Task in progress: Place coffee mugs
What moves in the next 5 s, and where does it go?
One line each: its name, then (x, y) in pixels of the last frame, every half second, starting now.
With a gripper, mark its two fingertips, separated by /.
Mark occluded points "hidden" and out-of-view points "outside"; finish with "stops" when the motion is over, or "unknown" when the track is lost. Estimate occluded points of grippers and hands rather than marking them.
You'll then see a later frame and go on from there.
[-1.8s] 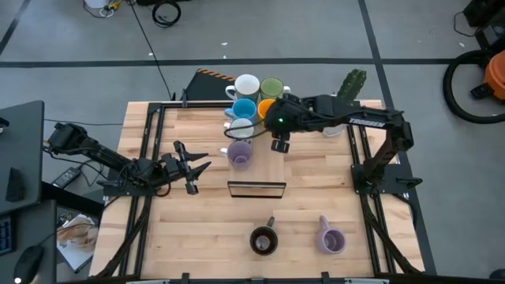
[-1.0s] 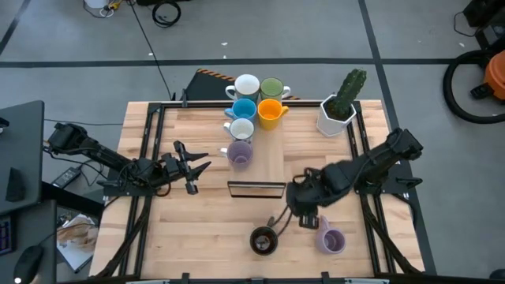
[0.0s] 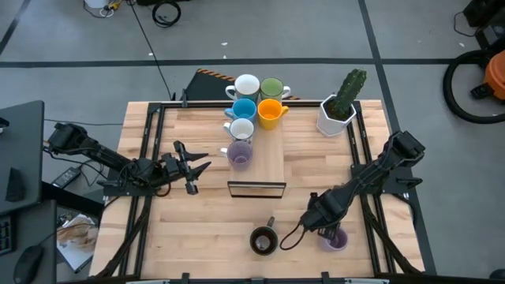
ribbed lavender mug: (333, 239) (336, 242) hidden (335, 242) (336, 241) (333, 238) hidden hidden (297, 143) (280, 140) (273, 137)
robot's right gripper: (335, 224)/(339, 215) (349, 230)/(353, 221) (345, 236)/(346, 226) (355, 254)/(351, 244) (351, 253)/(347, 246) (344, 253)/(342, 249) (331, 231)/(331, 229) (325, 188)/(325, 187) (309, 157)/(309, 155) (282, 154)/(282, 152) (275, 150)/(275, 148)

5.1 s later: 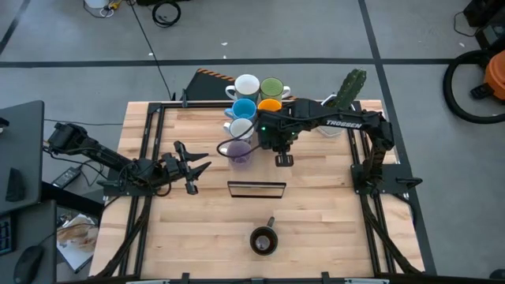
robot's right gripper: (275, 150)/(274, 148) (273, 150)/(273, 148) (269, 149)/(268, 144) (266, 146)/(266, 138) (267, 144)/(267, 136) (267, 143)/(267, 135) (261, 153)/(261, 144) (271, 221)/(267, 212) (276, 247)/(272, 238) (277, 254)/(272, 246) (279, 250)/(274, 242)

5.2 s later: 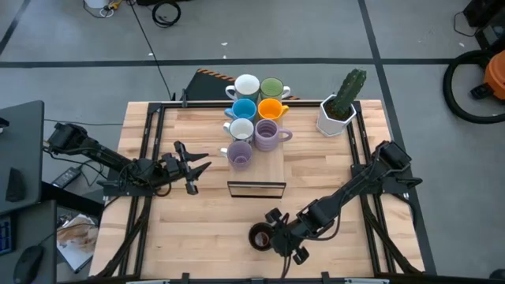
dark glazed mug: (262, 236) (260, 226) (270, 220) (282, 210) (299, 194) (308, 174) (291, 153) (273, 158) stops
robot's right gripper: (275, 246)/(271, 240) (269, 241)/(268, 240) (272, 234)/(272, 233) (284, 228)/(284, 226) (303, 218)/(303, 216) (310, 189)/(310, 187) (294, 165)/(294, 163) (272, 174)/(272, 173) (268, 174)/(269, 171) (271, 172)/(272, 163) (289, 160)/(291, 149)

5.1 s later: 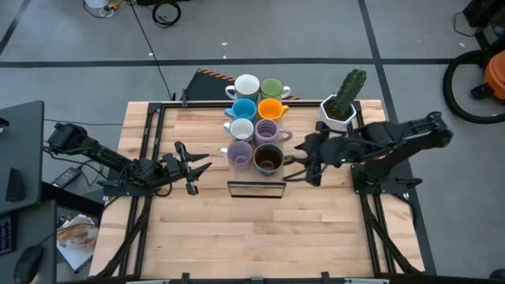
robot's left gripper: (209, 155)/(211, 162) (210, 157)/(212, 164) (213, 161)/(215, 168) (203, 158)/(205, 165) (194, 167)/(194, 175) (191, 148)/(193, 155) (180, 172)/(177, 180) stops
robot's right gripper: (292, 160)/(294, 150) (309, 155)/(310, 146) (319, 144)/(320, 137) (330, 141)/(331, 134) (329, 147)/(330, 140) (321, 152)/(321, 145) (324, 142)/(326, 135) (323, 142)/(325, 136) (320, 148)/(321, 141) stops

